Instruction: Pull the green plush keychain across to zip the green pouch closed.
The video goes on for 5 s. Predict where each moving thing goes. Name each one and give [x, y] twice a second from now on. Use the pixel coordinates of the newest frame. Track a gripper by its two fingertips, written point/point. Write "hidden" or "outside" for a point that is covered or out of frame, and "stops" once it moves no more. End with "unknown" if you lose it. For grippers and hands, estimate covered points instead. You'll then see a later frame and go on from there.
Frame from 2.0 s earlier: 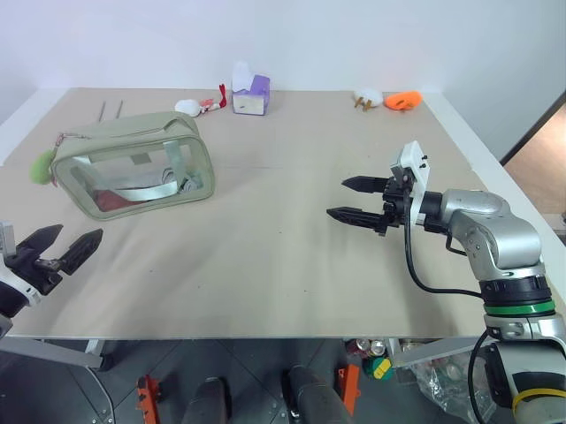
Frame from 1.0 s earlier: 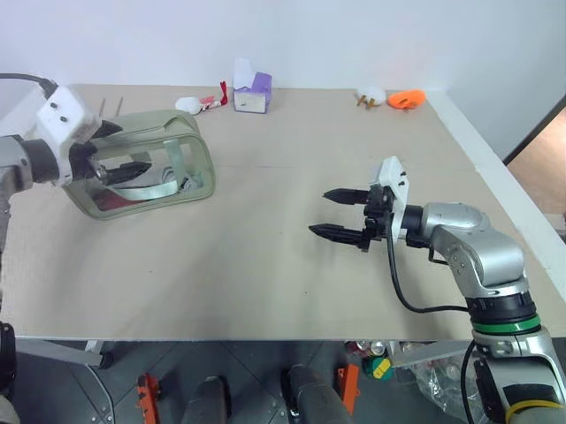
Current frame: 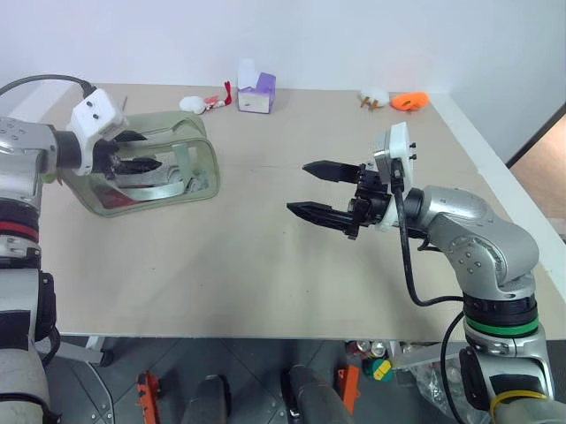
green pouch with clear window: [140, 163] [144, 163] [209, 176] [223, 187] [229, 190] [232, 193] [230, 192] [232, 192] [230, 193] [228, 196] [227, 197]
green plush keychain: [50, 167] hidden [115, 160] hidden hidden hidden [145, 177] [146, 178] [146, 178] [144, 180] [142, 182]
left gripper: [148, 139]/[163, 163] [147, 143]/[160, 155] [206, 142]/[219, 156] [233, 161]/[244, 181] [252, 164]/[262, 193] [264, 160]/[274, 195] [172, 142]/[195, 170] [131, 148]/[157, 166] [158, 156]/[172, 179] [98, 151]/[120, 153] [116, 146]/[127, 142]
right gripper: [302, 167]/[287, 205] [303, 170]/[287, 208] [306, 170]/[289, 207] [319, 170]/[304, 209] [330, 172]/[315, 211] [336, 174]/[322, 213] [314, 164]/[295, 197] [300, 171]/[286, 198] [299, 186]/[290, 196] [299, 191]/[292, 199] [298, 195]/[290, 204]

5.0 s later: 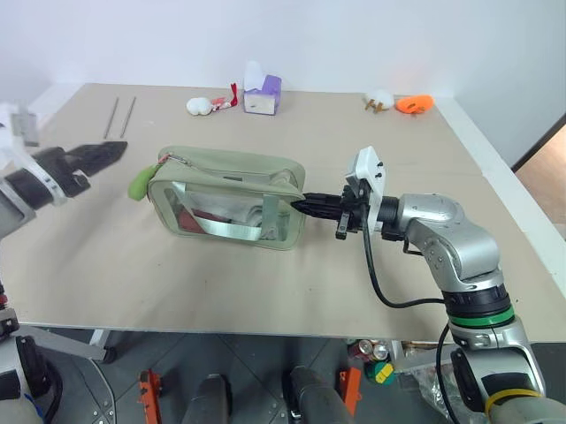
green pouch with clear window: [227, 197] [227, 197] [227, 197] [227, 197] [227, 197] [227, 197] [227, 197] [227, 197] [227, 197] [233, 200] [241, 200]
green plush keychain: [142, 182] [143, 179] [142, 181] [143, 179] [162, 123] [213, 151] [203, 148] [202, 148] [201, 148] [203, 148] [211, 148]
left gripper: [116, 146]/[127, 142] [134, 180]/[151, 189] [133, 185]/[155, 196] [142, 180]/[147, 183] [154, 122]/[159, 124] [210, 158]/[221, 171] [150, 91]/[177, 108] [119, 180]/[141, 196] [154, 183]/[177, 198] [172, 184]/[178, 186] [180, 185]/[185, 187]
right gripper: [298, 195]/[290, 204] [298, 196]/[291, 205] [298, 196]/[291, 205] [298, 196]/[291, 205] [298, 195]/[291, 204] [299, 196]/[292, 204] [299, 196]/[292, 204] [297, 194]/[290, 203] [297, 194]/[290, 203] [303, 194]/[296, 203] [321, 197]/[311, 214]

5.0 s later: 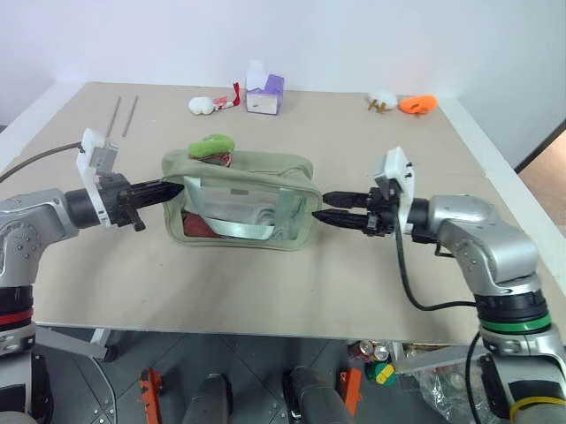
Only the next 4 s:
green pouch with clear window: [241, 200] [248, 201] [256, 204] [256, 204] [256, 204] [257, 204] [261, 206] [260, 209] [259, 213]
green plush keychain: [211, 148] [219, 150] [225, 159] [225, 159] [224, 162] [246, 157] [337, 144] hidden hidden
left gripper: [180, 185]/[185, 187] [188, 186]/[194, 189] [195, 198]/[200, 201] [195, 198]/[201, 201] [194, 201]/[199, 204] [196, 201]/[201, 204] [200, 201]/[205, 204] [201, 204]/[206, 207] [202, 207]/[207, 209]
right gripper: [321, 197]/[311, 214] [345, 104]/[322, 133] [269, 122]/[254, 160] [234, 129]/[228, 174] [215, 148]/[213, 175] [241, 154]/[241, 164] [333, 147]/[333, 154] [338, 182]/[338, 189] [343, 218]/[343, 224]

